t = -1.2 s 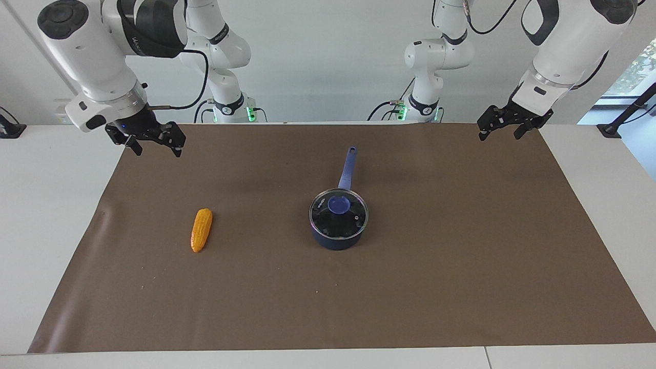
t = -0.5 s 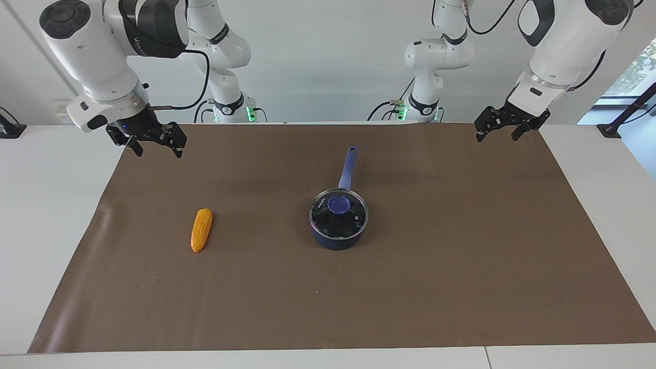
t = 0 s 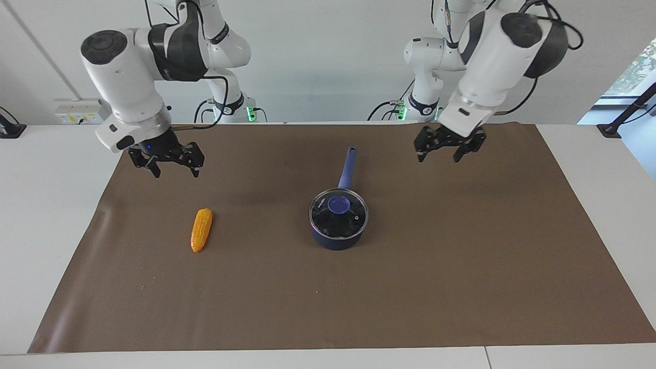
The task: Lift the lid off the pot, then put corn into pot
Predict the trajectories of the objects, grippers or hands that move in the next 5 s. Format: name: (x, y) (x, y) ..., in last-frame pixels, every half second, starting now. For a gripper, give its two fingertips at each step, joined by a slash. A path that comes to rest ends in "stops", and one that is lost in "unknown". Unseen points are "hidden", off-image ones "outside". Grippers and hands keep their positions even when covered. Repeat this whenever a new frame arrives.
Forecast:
yellow corn cob: (201, 231) (201, 231) (202, 231) (203, 224) (198, 204) (199, 191) (223, 200) (262, 200) (342, 224) (350, 225) (342, 221)
glass lid with blue knob: (338, 213) (338, 213) (338, 213) (338, 213) (338, 213) (338, 212) (352, 208) (402, 199) (493, 211) (492, 215) (493, 221)
left gripper: (157, 177)/(196, 177) (186, 214)/(218, 213) (192, 221)/(216, 220) (194, 213)/(213, 214) (188, 190)/(210, 191) (188, 176)/(211, 178) (212, 186)/(234, 188) (251, 186)/(272, 188) (332, 210)/(352, 210) (338, 213)/(359, 212) (333, 209)/(352, 209)
right gripper: (420, 162)/(456, 162) (328, 199)/(365, 201) (327, 205)/(360, 206) (327, 206)/(355, 207) (328, 206)/(353, 207) (329, 205)/(350, 205) (344, 200)/(365, 201) (397, 191)/(418, 192) (491, 204)/(510, 206) (490, 210)/(509, 212) (491, 214)/(510, 216)

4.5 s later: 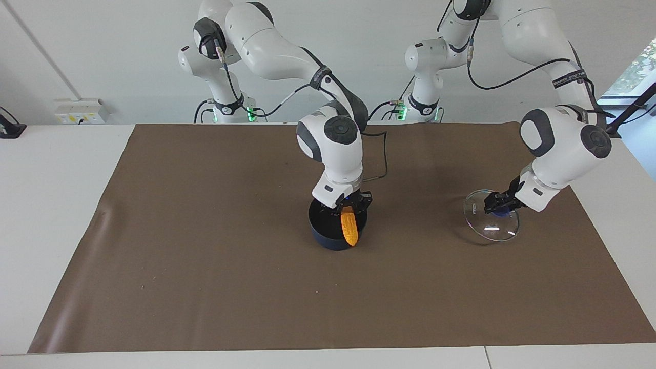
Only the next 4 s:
yellow corn cob: (350, 225) (342, 221) (338, 220) stops
left gripper: (338, 213)/(359, 212) (333, 209)/(352, 209) (329, 209)/(347, 209) (301, 213)/(331, 212) (212, 188)/(254, 187) (164, 164)/(207, 164) (157, 158)/(197, 158) (148, 156)/(188, 156) (145, 156)/(186, 157)
right gripper: (490, 210)/(509, 212) (491, 214)/(510, 216) (491, 216)/(510, 218) (487, 217)/(512, 220) (490, 207)/(522, 209) (494, 176)/(529, 176) (490, 154)/(525, 153) (485, 147)/(520, 145) (484, 146)/(519, 145)

